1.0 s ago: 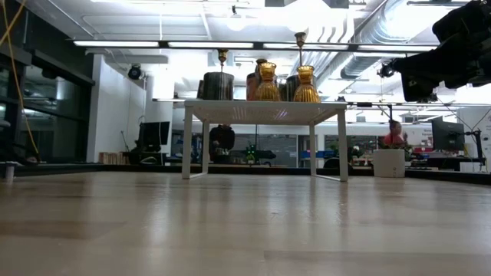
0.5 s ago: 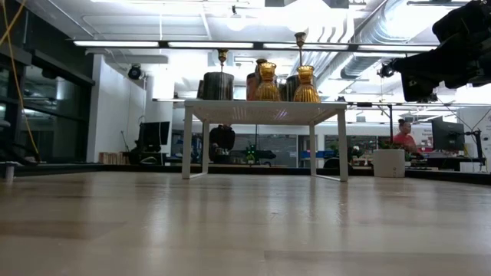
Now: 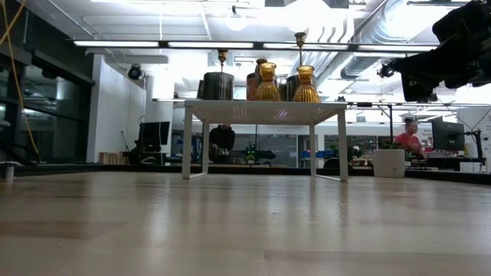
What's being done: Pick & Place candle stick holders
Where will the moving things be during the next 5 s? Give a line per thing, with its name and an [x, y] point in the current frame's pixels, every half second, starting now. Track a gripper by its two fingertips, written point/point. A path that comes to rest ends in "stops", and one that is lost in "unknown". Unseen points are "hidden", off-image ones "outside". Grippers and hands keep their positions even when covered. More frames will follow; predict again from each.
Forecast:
amber ribbed glass candlestick holder: hidden hidden [5, 117] [113, 85] [193, 65] [221, 67] [227, 76] [231, 82] stops
robot's left gripper: outside outside [0, 104]/outside [137, 69]/[141, 60] [201, 58]/[210, 53] [223, 63]/[232, 60] [229, 70]/[238, 68] [231, 80]/[241, 77] [232, 85]/[242, 83] [231, 86]/[241, 84] [229, 86]/[243, 84]

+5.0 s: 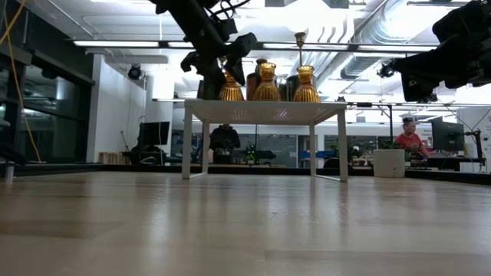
robot's left gripper: [229, 86]/[243, 84] [228, 82]/[245, 79] [221, 68]/[237, 65] [221, 75]/[236, 71] [223, 59]/[236, 53] [216, 48]/[220, 30] [177, 48]/[176, 34] [146, 52]/[146, 51] [139, 56]/[138, 56] [131, 55]/[131, 55] [119, 57]/[119, 57]

